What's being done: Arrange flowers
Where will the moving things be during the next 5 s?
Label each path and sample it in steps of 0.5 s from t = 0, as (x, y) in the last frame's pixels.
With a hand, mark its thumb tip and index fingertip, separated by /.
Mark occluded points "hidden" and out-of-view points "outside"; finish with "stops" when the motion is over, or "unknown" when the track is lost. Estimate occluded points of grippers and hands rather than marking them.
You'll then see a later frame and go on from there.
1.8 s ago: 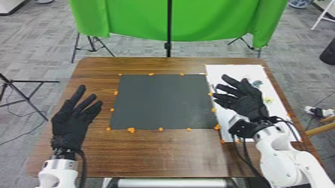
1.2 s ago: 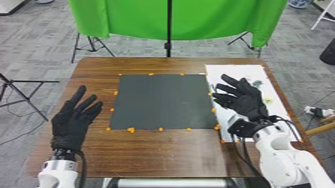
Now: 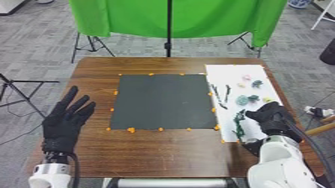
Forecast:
green leafy sprig: (239, 126) (239, 126) (225, 120) (202, 111) (178, 101) (152, 107) (132, 114) (136, 113) stops
left black-gloved robot hand: (76, 117)/(75, 87) (76, 117)/(75, 87) (74, 116)/(73, 85) (71, 115)/(70, 83) (68, 113)/(67, 81) (71, 106)/(70, 75) (76, 99)/(76, 68) (79, 99)/(80, 67) (75, 106)/(75, 74) (71, 113)/(71, 81) (70, 115)/(70, 84)
right black-gloved robot hand: (246, 113)/(260, 110) (233, 123)/(245, 115) (214, 123)/(224, 113) (193, 116)/(200, 106) (172, 109)/(175, 99) (148, 111)/(149, 102) (129, 114)/(130, 105) (137, 110)/(142, 100) (171, 96)/(181, 88) (204, 82)/(220, 77) (285, 101)/(303, 96)

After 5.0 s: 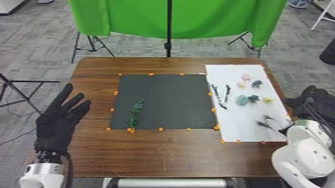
thin branching sprig with olive buds: (274, 126) (274, 126) (274, 127) (215, 100) (167, 117) (159, 113) stops
left black-gloved robot hand: (70, 115)/(70, 84) (70, 116)/(69, 85) (69, 116)/(68, 85) (66, 114)/(65, 83) (69, 112)/(69, 80) (73, 110)/(73, 78) (75, 110)/(75, 79) (76, 111)/(76, 79) (73, 112)/(73, 80) stops
right black-gloved robot hand: (285, 101)/(303, 96) (273, 128)/(288, 123) (275, 127)/(284, 121) (222, 106)/(230, 99) (168, 113)/(170, 104) (157, 110)/(160, 101) (154, 108)/(159, 98) (152, 106)/(159, 95) (175, 83)/(191, 72) (216, 93)/(229, 86) (212, 97)/(219, 90)

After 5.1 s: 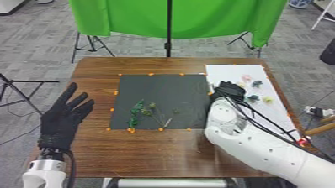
dark green forked sprig: (221, 97) (221, 97) (217, 94) (194, 109) (186, 114) stops
round light blue flower: (242, 100) (242, 100) hidden (242, 100) (242, 100) (242, 100) hidden hidden hidden hidden (175, 93)
right black-gloved robot hand: (211, 97)/(217, 90) (214, 96)/(216, 90) (213, 93)/(218, 87) (195, 107)/(200, 100) (189, 111)/(195, 105) (188, 111)/(196, 103) (200, 103)/(214, 95) (213, 99)/(228, 90) (226, 102)/(237, 93) (232, 103)/(240, 95) (198, 98)/(202, 89)

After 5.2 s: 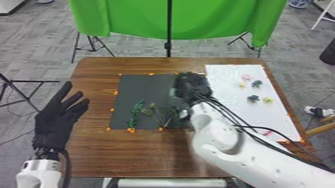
round light blue flower: (175, 93) (119, 106) (122, 107) (122, 121) (121, 125) stops
left black-gloved robot hand: (69, 113)/(69, 82) (76, 96)/(76, 64) (75, 86)/(74, 52) (74, 84)/(73, 51) (69, 103)/(68, 72) (67, 114)/(67, 83) (68, 117)/(67, 86) (68, 117)/(67, 86) (67, 117)/(66, 86) (70, 109)/(69, 77) (75, 96)/(75, 64)
right black-gloved robot hand: (175, 95)/(177, 85) (118, 105)/(118, 96) (121, 108)/(120, 97) (121, 109)/(119, 95) (139, 98)/(142, 88) (215, 86)/(221, 78) (244, 100)/(251, 92) (223, 100)/(227, 92) (201, 100)/(203, 92) (143, 91)/(143, 82) (133, 95)/(131, 85)

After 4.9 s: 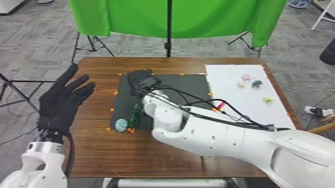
yellow flower: (267, 100) (267, 100) hidden hidden hidden (267, 100) hidden hidden hidden (189, 87) (155, 101)
left black-gloved robot hand: (75, 96)/(75, 64) (75, 95)/(76, 63) (73, 105)/(73, 73) (71, 115)/(71, 84) (69, 125)/(68, 94) (70, 127)/(69, 97) stops
right black-gloved robot hand: (131, 94)/(130, 84) (139, 100)/(138, 91) (172, 101)/(174, 92) (206, 101)/(211, 94) (239, 101)/(248, 95) (259, 96)/(271, 89) (260, 94)/(271, 88) (256, 94)/(265, 88) (252, 94)/(259, 88) (189, 91)/(191, 82) (155, 104)/(154, 95)

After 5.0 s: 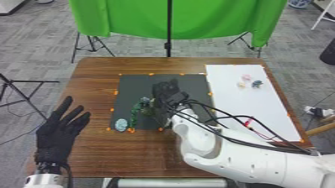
yellow flower: (155, 101) (150, 106) (150, 107) hidden hidden (148, 113) stops
right black-gloved robot hand: (155, 104)/(154, 95) (149, 108)/(147, 98) (148, 110)/(147, 100) (147, 111)/(147, 98) (147, 111)/(147, 97) (151, 104)/(150, 93) (177, 88)/(176, 78) (235, 84)/(242, 76) (239, 87)/(246, 80) (234, 86)/(241, 79) (215, 80)/(218, 72)

